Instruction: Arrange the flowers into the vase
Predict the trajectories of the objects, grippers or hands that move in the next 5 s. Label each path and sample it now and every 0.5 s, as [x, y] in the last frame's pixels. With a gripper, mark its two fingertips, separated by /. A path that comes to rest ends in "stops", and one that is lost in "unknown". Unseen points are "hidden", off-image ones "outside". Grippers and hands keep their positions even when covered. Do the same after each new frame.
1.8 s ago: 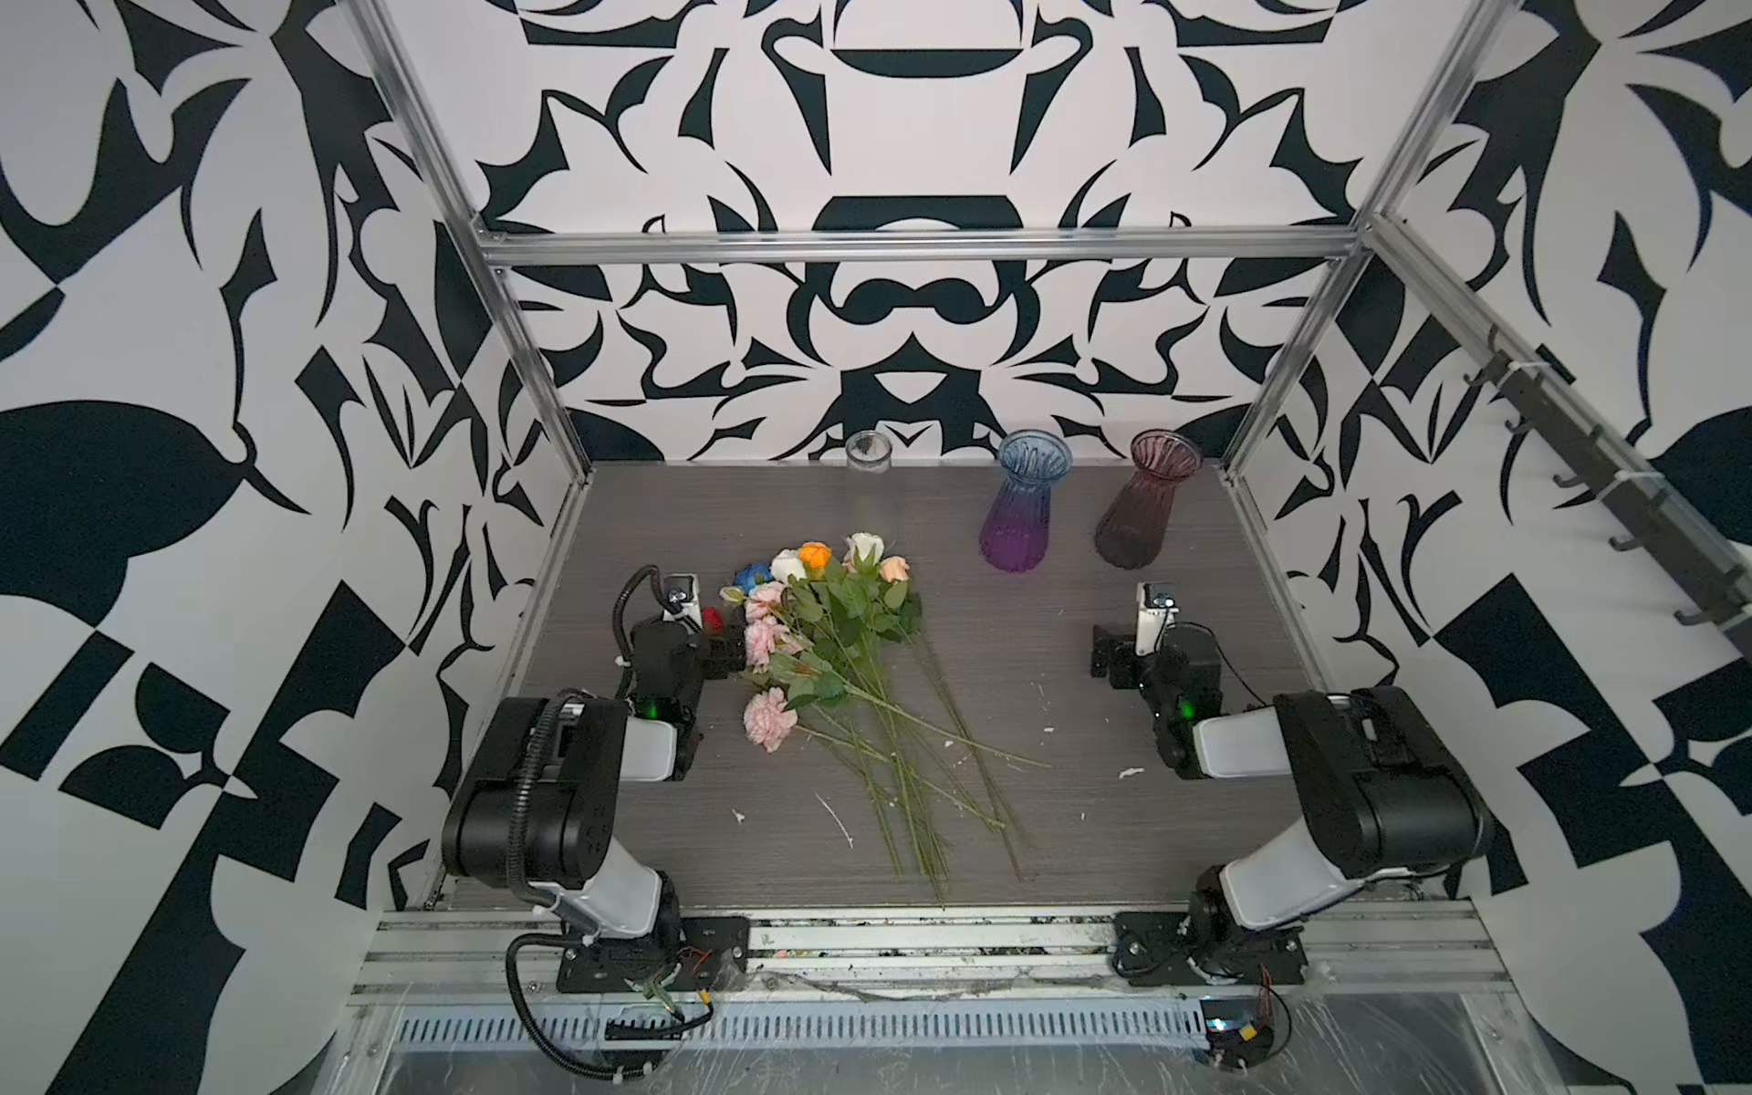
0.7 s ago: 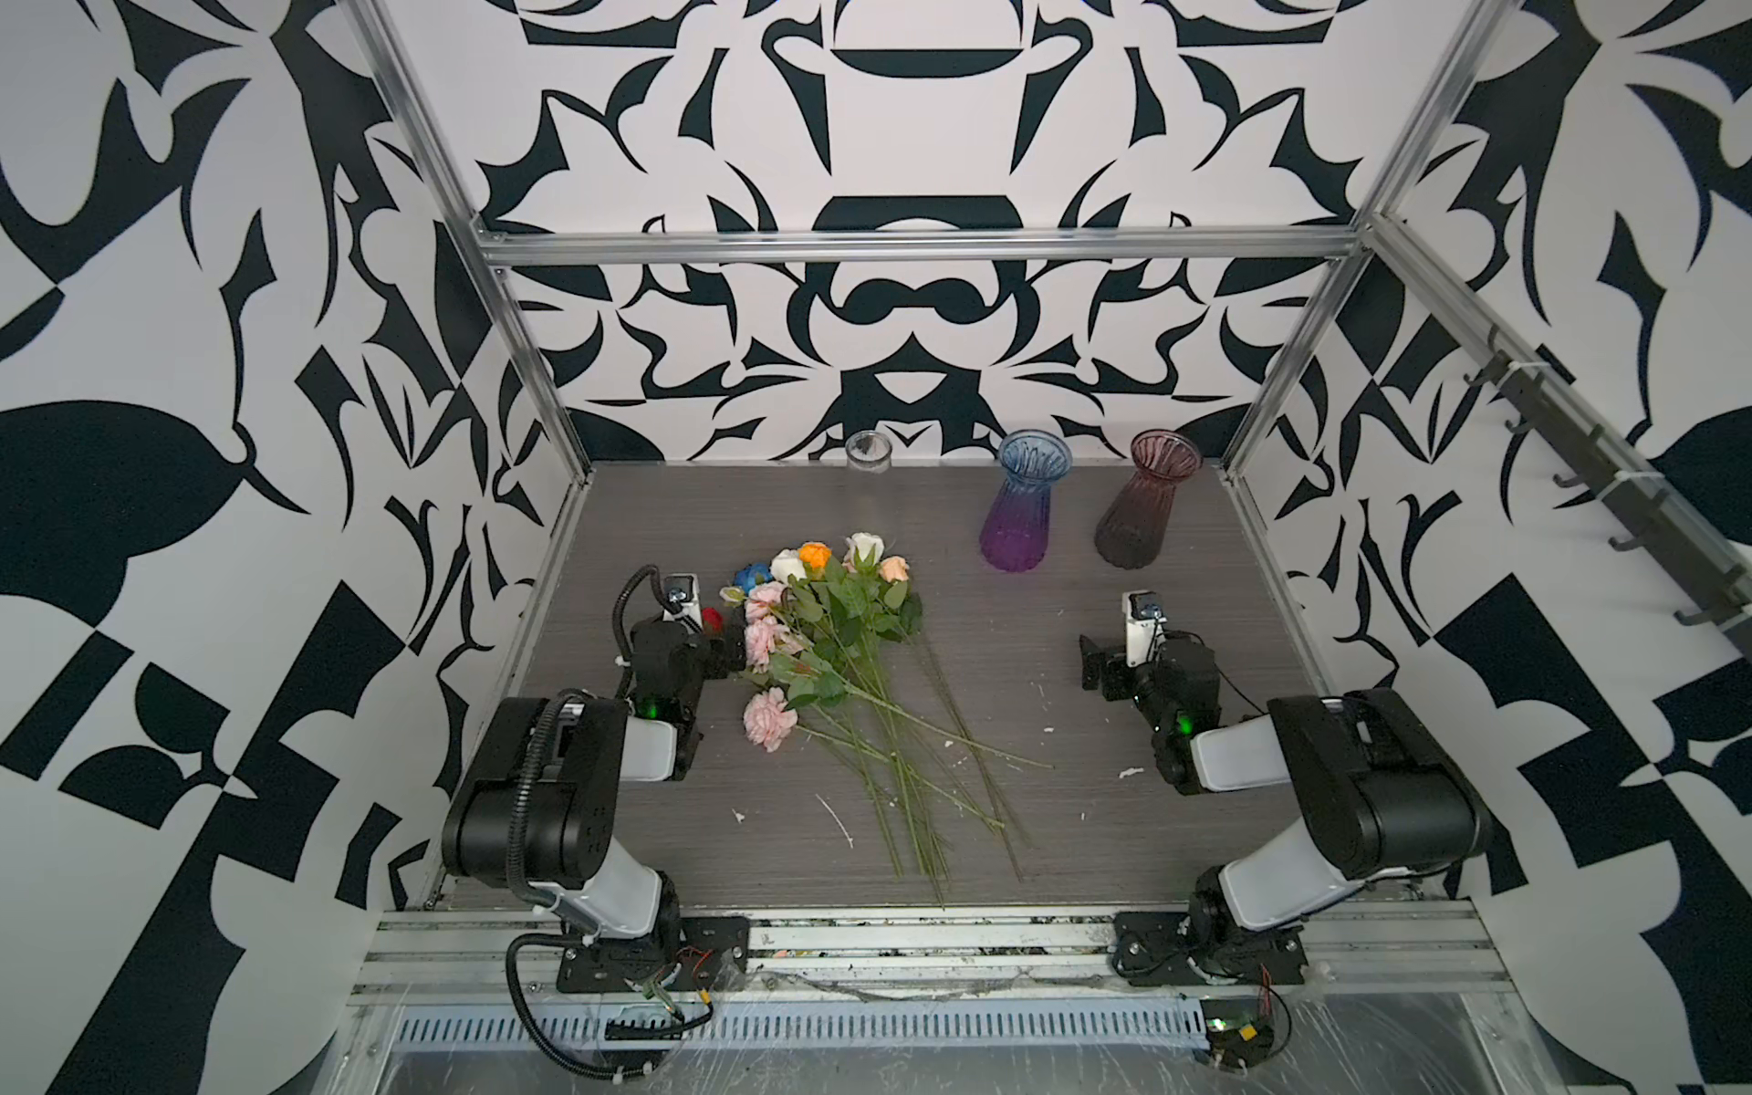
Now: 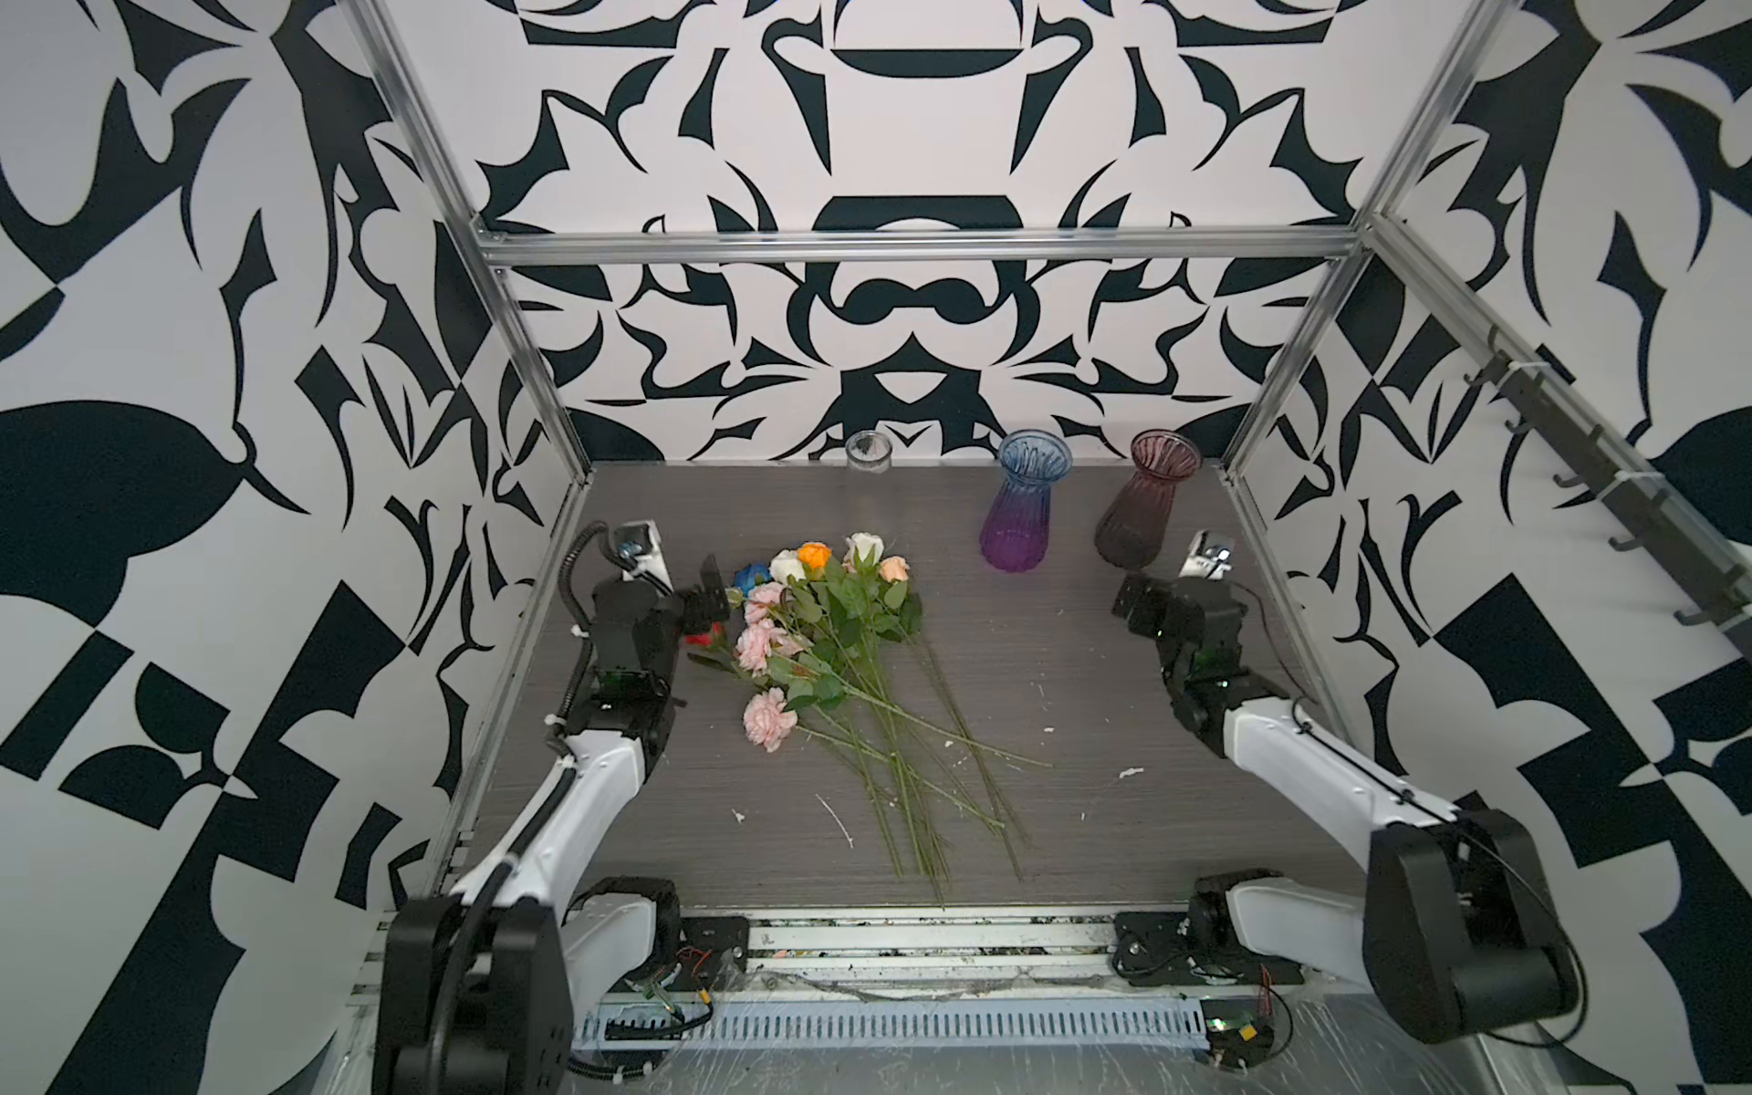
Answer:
clear glass vase: [868, 485] [868, 485] [868, 485] [868, 485] [868, 485] [866, 500] [863, 511] [981, 619] [986, 670] [963, 679] [954, 676]
robot's left gripper: [641, 568]/[715, 559] [777, 439]/[853, 444] [798, 441]/[834, 429] [827, 447]/[854, 433] [839, 454]/[855, 447] [818, 481]/[835, 477] [812, 502]/[819, 501] [942, 562]/[950, 565] [956, 630]/[964, 636] [919, 643]/[926, 649] [918, 618]/[950, 648]
robot's right gripper: [1136, 572]/[1208, 595] [1093, 665]/[1151, 688] [1087, 684]/[1134, 701] [1079, 689]/[1125, 705] stops

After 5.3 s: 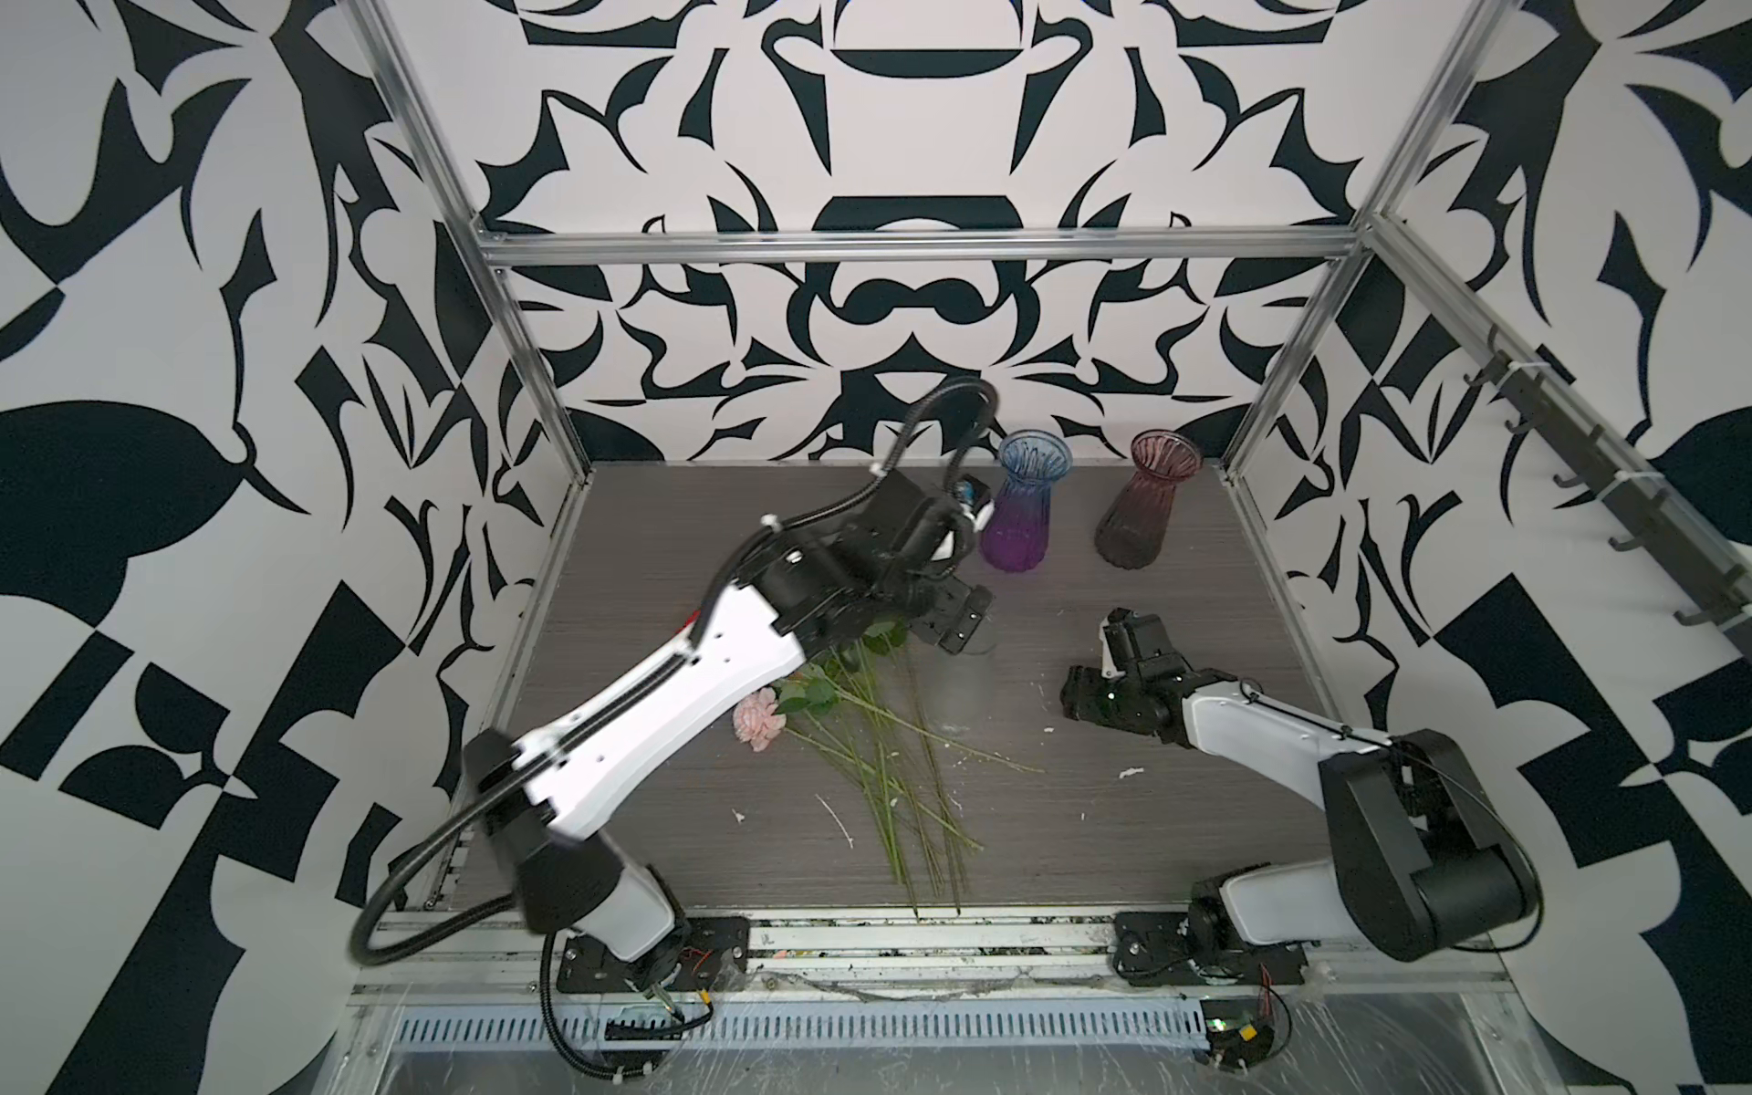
robot's left gripper: [921, 563]/[982, 608] [818, 648]/[892, 660] [776, 707]/[844, 695] [759, 737]/[824, 718] [767, 737]/[833, 717] [770, 730]/[837, 712] [763, 734]/[830, 715] [803, 742]/[852, 729] [829, 737]/[869, 712] stops
robot's right gripper: [1062, 695]/[1106, 704] [1036, 700]/[1077, 703] [1025, 738]/[1064, 748] [1019, 742]/[1051, 752] [1007, 771]/[1033, 755] [997, 775]/[1033, 760] [970, 792]/[1002, 771] [974, 776]/[1012, 759] [967, 795]/[994, 782] [977, 810]/[1004, 797] [971, 808]/[997, 795]

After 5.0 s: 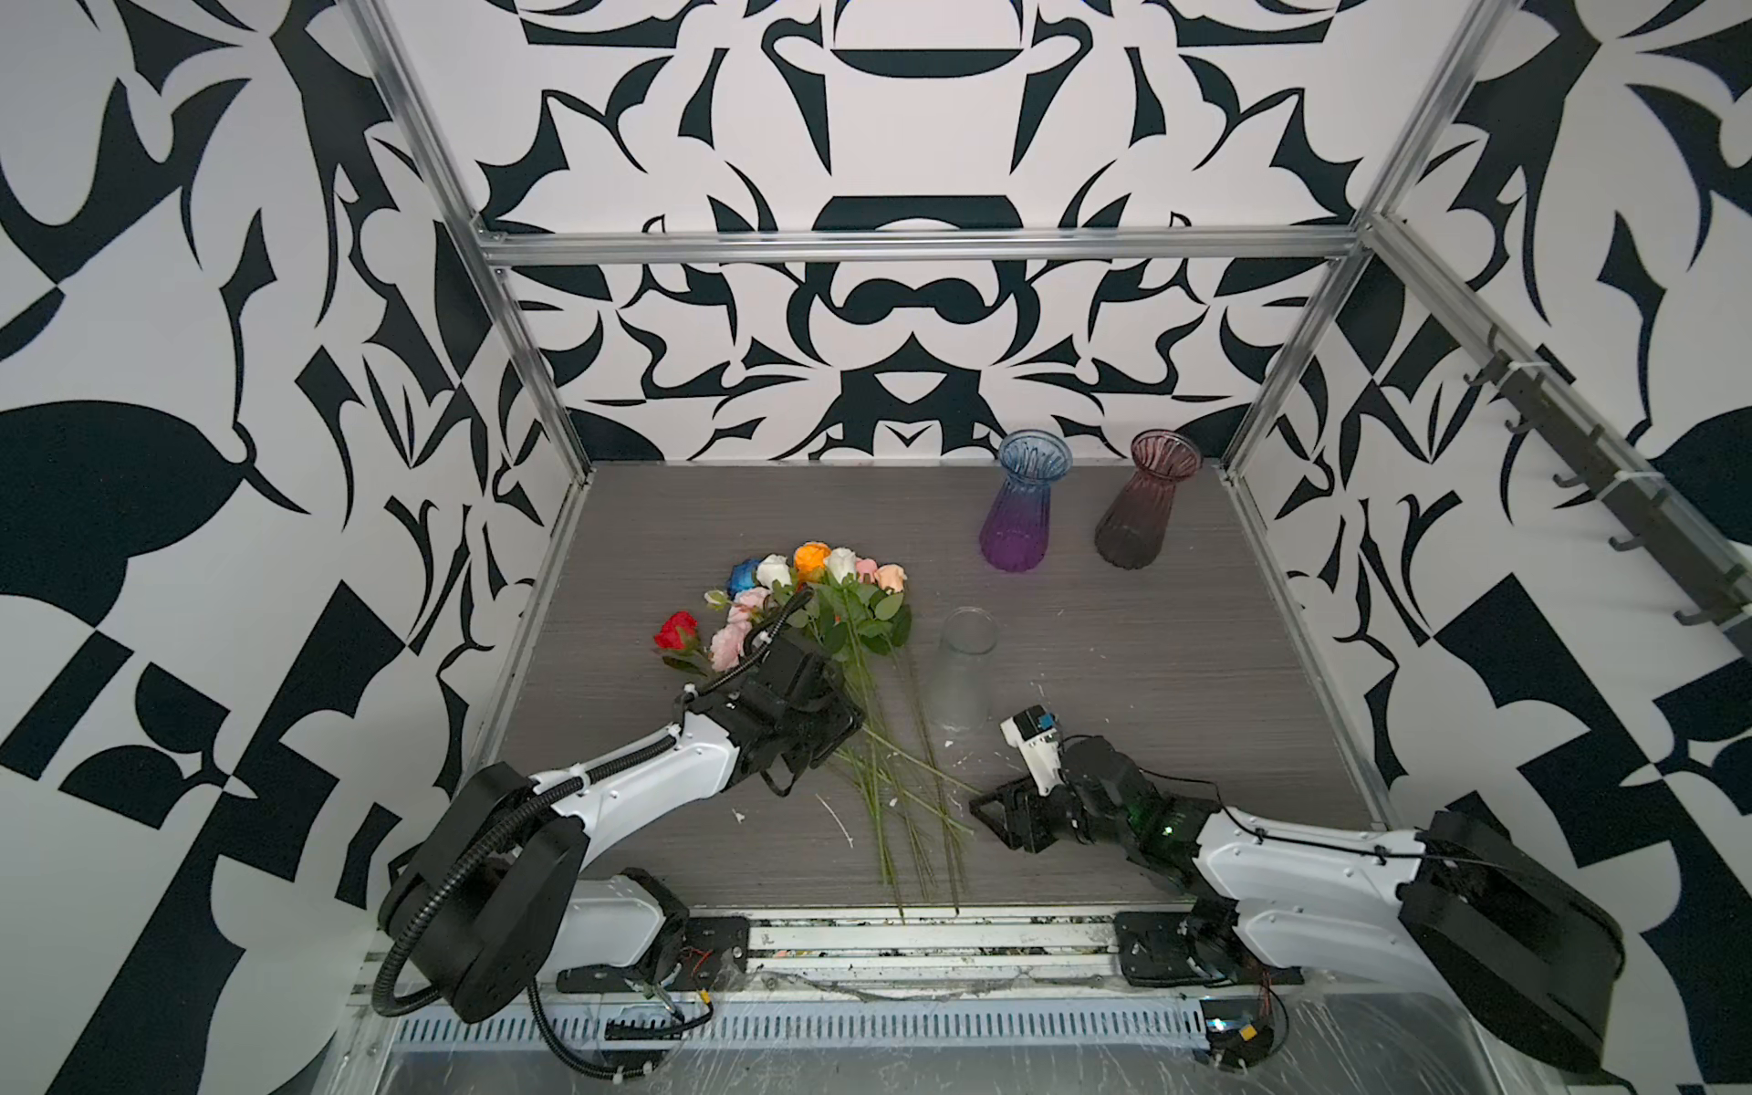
pink peony stem: [802, 687] [802, 687] [802, 687] [804, 685] [801, 670] [789, 605] [784, 489] [818, 373] [909, 421] [1012, 509] [994, 512]
robot's left gripper: [842, 733]/[863, 715] [839, 726]/[855, 709] [840, 719]/[850, 707] [844, 715]/[848, 711] [835, 706]/[838, 702] [804, 674]/[808, 671] [821, 566]/[825, 565] [861, 441]/[866, 440] [922, 482]/[927, 484] [903, 494]/[953, 514] [839, 620]/[880, 625]
robot's right gripper: [971, 808]/[997, 795] [969, 812]/[994, 799] [965, 812]/[990, 798] [964, 814]/[989, 800] [983, 799]/[1011, 781] [1023, 759]/[1060, 740] [1025, 763]/[1062, 743] stops

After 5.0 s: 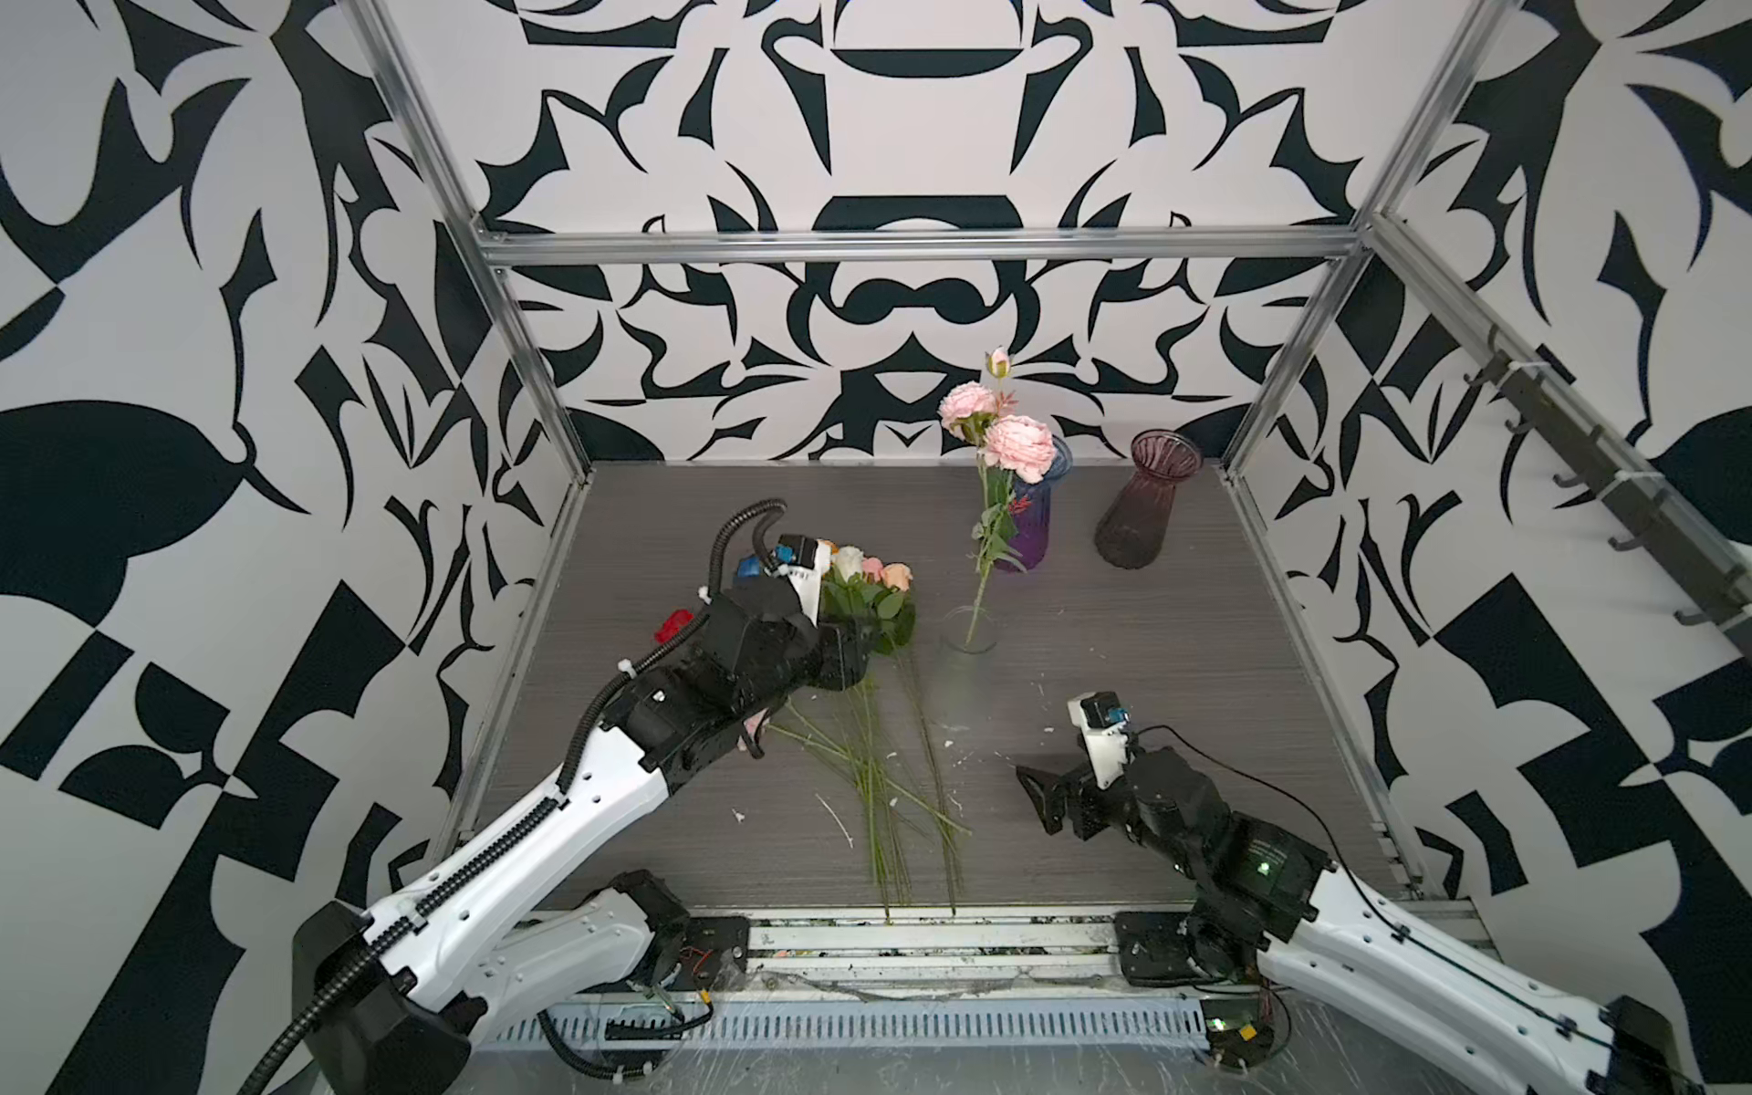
pink peony stem: [794, 720] [794, 720] [794, 720] [794, 720] [795, 718] [799, 712] [789, 668] [766, 627] [759, 602] [772, 590] [792, 622]
robot's left gripper: [839, 620]/[880, 625] [791, 734]/[822, 717] [800, 742]/[822, 716] [816, 737]/[830, 717] [820, 736]/[829, 723] [826, 723]/[827, 722] [811, 646]/[812, 645] [772, 640]/[774, 639] [760, 617]/[762, 617] [770, 620]/[772, 620] [803, 634]/[805, 635]

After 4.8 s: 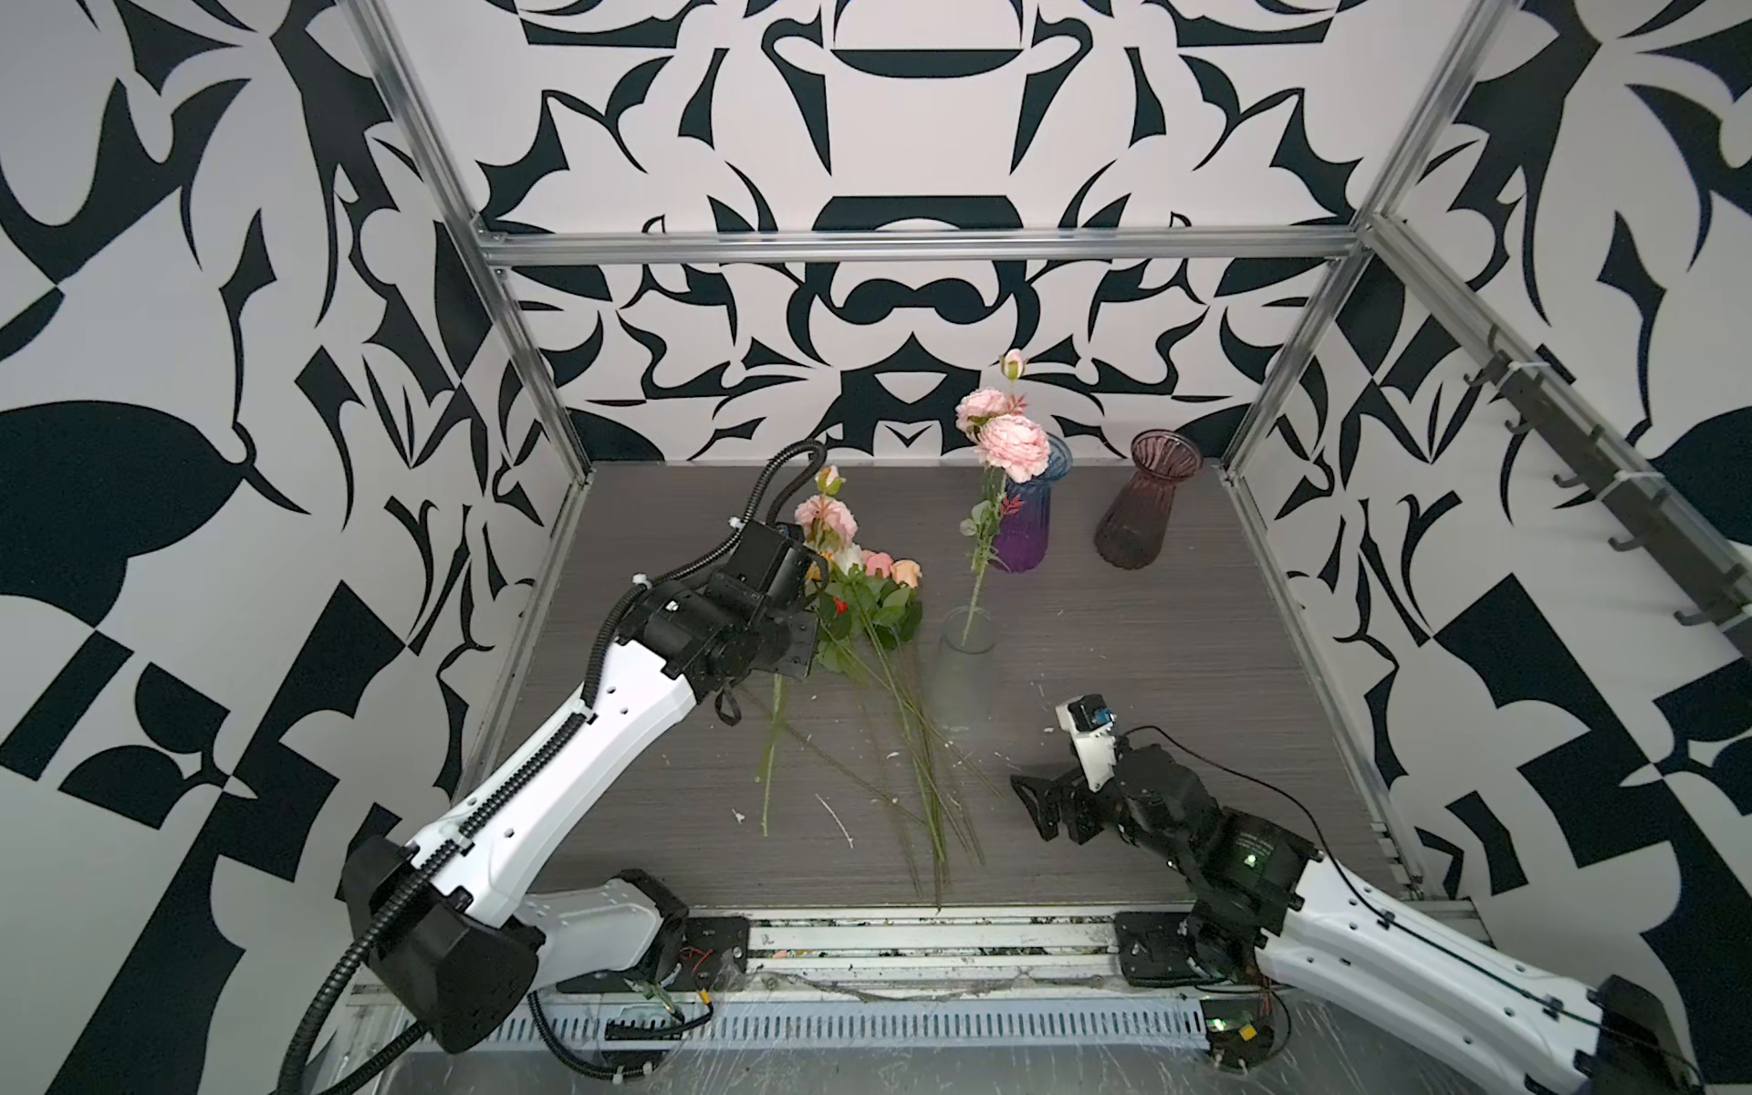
pink peony stem: [797, 608] [785, 644] [776, 664] [800, 598] [831, 505] [851, 472] [876, 460] [902, 498] [928, 535] [941, 567] [942, 583]
robot's left gripper: [789, 635]/[791, 635] [808, 650]/[810, 651] [786, 662]/[788, 663] [806, 627]/[807, 628] [842, 562]/[844, 563] [883, 497]/[884, 498] [906, 509]/[907, 510] [922, 543]/[924, 544] [942, 559]/[944, 560] [945, 567]/[960, 575] [941, 565]/[956, 572]

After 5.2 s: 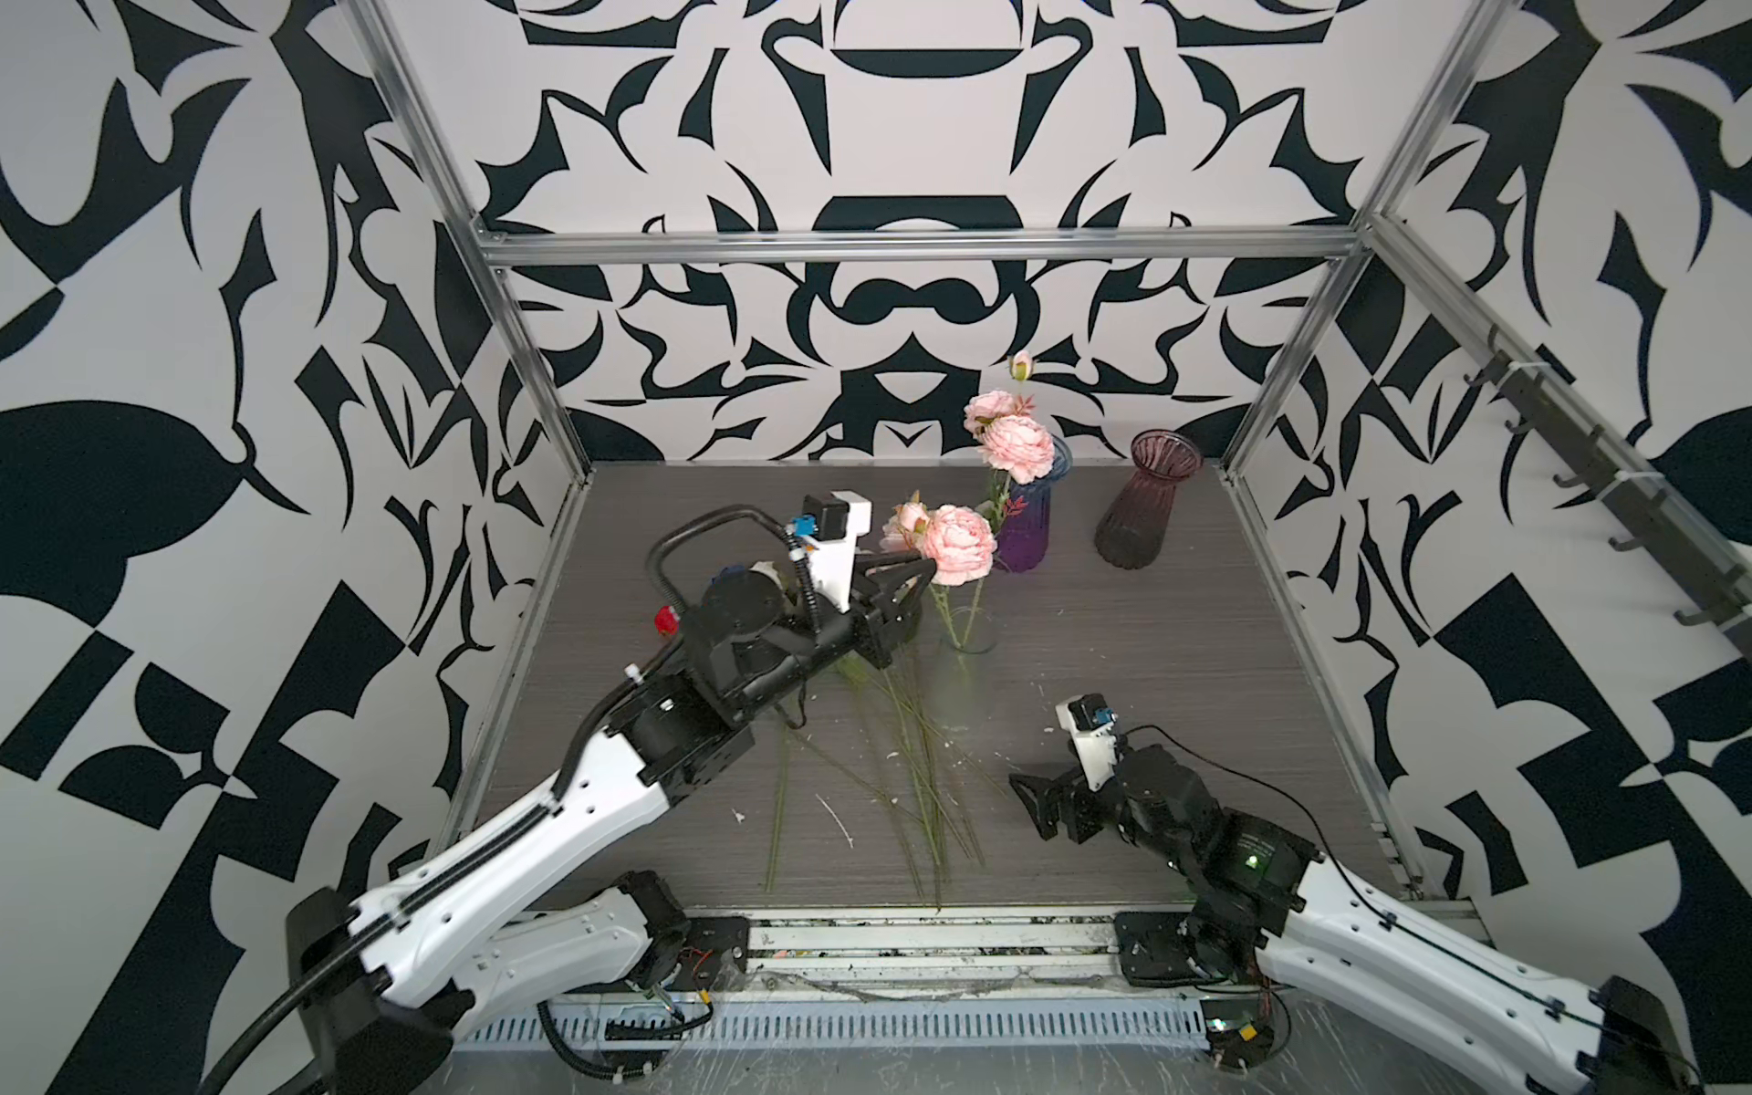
robot's left gripper: [923, 558]/[939, 567] [823, 601]/[840, 611] [743, 748]/[762, 742] [751, 775]/[775, 768] [806, 746]/[825, 739] [816, 720]/[829, 714] [773, 718]/[783, 712] stops
robot's right gripper: [1010, 781]/[1067, 748] [1010, 786]/[1066, 753] [1006, 788]/[1061, 755] [1002, 794]/[1056, 758] [999, 799]/[1046, 763] [972, 797]/[1001, 772] [918, 772]/[942, 759] [891, 751]/[919, 736] [870, 728]/[886, 717] stops

